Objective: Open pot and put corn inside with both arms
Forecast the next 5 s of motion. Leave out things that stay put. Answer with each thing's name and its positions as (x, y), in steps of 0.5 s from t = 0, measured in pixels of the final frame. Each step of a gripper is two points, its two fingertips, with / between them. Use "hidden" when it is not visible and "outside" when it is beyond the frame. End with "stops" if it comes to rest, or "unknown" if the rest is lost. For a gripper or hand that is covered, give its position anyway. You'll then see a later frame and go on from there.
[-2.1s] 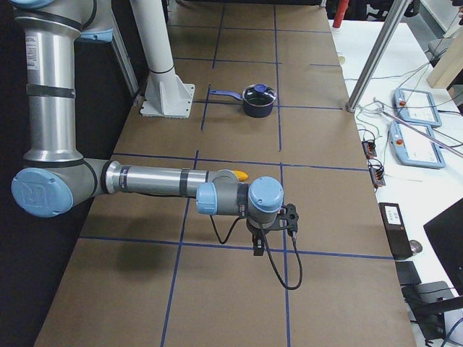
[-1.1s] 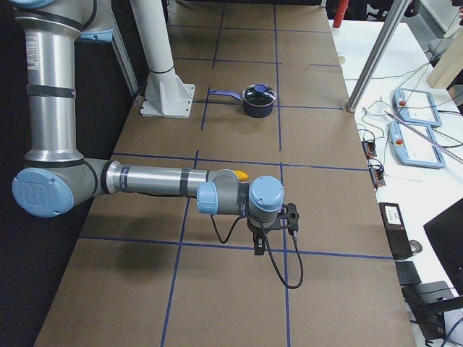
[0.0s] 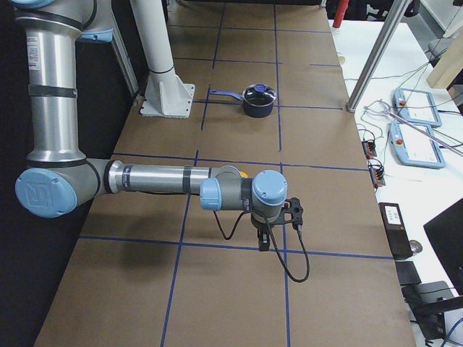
robot's left gripper: outside (260, 6)/(257, 12) (261, 21)/(260, 27) (257, 34)/(255, 42) (257, 54)/(256, 63) (262, 68)/(262, 77) (265, 75)/(265, 85) (263, 78)/(263, 88) (262, 81)/(262, 91) stops
robot's right gripper: (260, 219)/(262, 245) (266, 214)/(269, 239) (268, 212)/(272, 237) (269, 211)/(272, 236) (269, 207)/(272, 233) stops

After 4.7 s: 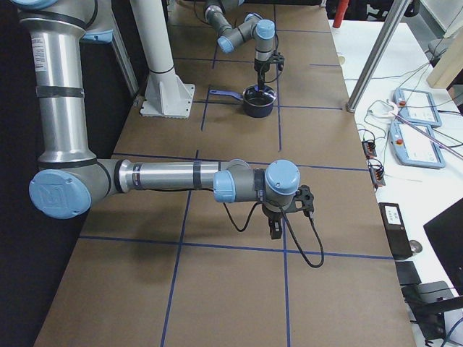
glass lid with blue knob: (259, 94) (259, 90) (260, 85) (260, 81) (259, 76) (258, 71) (256, 66) (257, 69) stops
robot's left gripper: (261, 84)/(261, 94) (261, 85)/(261, 94) (260, 83)/(260, 90) (261, 76)/(261, 82) (260, 62)/(260, 68) (257, 58)/(257, 64) (257, 58)/(257, 65) (257, 61)/(257, 68) stops
robot's right gripper: (270, 207)/(273, 232) (270, 207)/(274, 232) (270, 207)/(273, 232) (271, 206)/(275, 231) (274, 202)/(278, 227) (275, 200)/(280, 225) (276, 189)/(280, 213) (273, 173)/(275, 195) (272, 159)/(272, 180) (268, 157)/(268, 176) (265, 156)/(265, 175)

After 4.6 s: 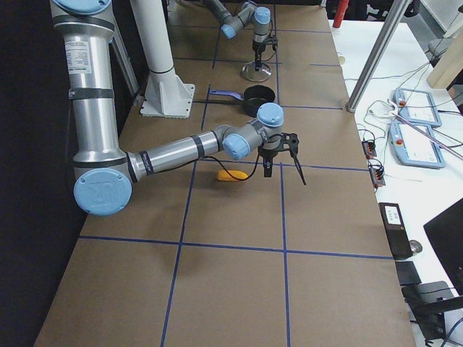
yellow corn cob: (231, 176) (231, 176) (231, 176) (231, 176) (231, 176) (231, 176) (231, 176) (232, 174) (242, 156) (251, 129) (258, 98)
robot's left gripper: (258, 65)/(258, 71) (257, 63)/(257, 70) (257, 61)/(257, 70) (257, 58)/(257, 67) (258, 57)/(259, 65) (258, 57)/(259, 65) (258, 56)/(259, 65) (258, 55)/(258, 63) (259, 51)/(259, 58) (262, 44)/(262, 51) (267, 32)/(265, 39)
robot's right gripper: (267, 157)/(268, 176) (264, 156)/(264, 174) (260, 154)/(260, 171) (253, 156)/(252, 172) (240, 160)/(238, 177) (234, 165)/(232, 182) (232, 169)/(230, 183) (232, 173)/(231, 180) (238, 161)/(237, 168) (252, 128)/(251, 134) (257, 99)/(256, 105)

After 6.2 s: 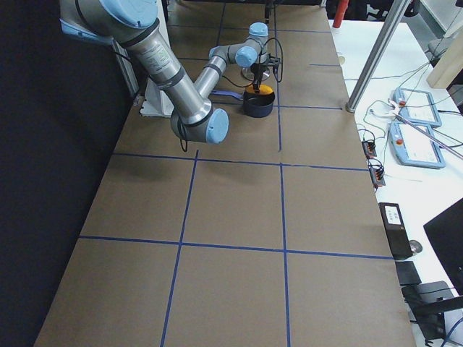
yellow corn cob: (259, 90) (265, 93) hidden hidden hidden hidden hidden (256, 102) stops
robot's left gripper: (270, 16)/(268, 23) (268, 9)/(266, 16) (265, 1)/(263, 8) outside/(260, 3) outside/(259, 1) outside stops
robot's right gripper: (259, 88)/(257, 93) (261, 81)/(258, 92) (271, 82)/(269, 95) (283, 103)/(285, 119) (287, 137)/(292, 155) (283, 168)/(288, 189) (273, 207)/(276, 232) (266, 217)/(269, 244) (261, 228)/(263, 255) stops

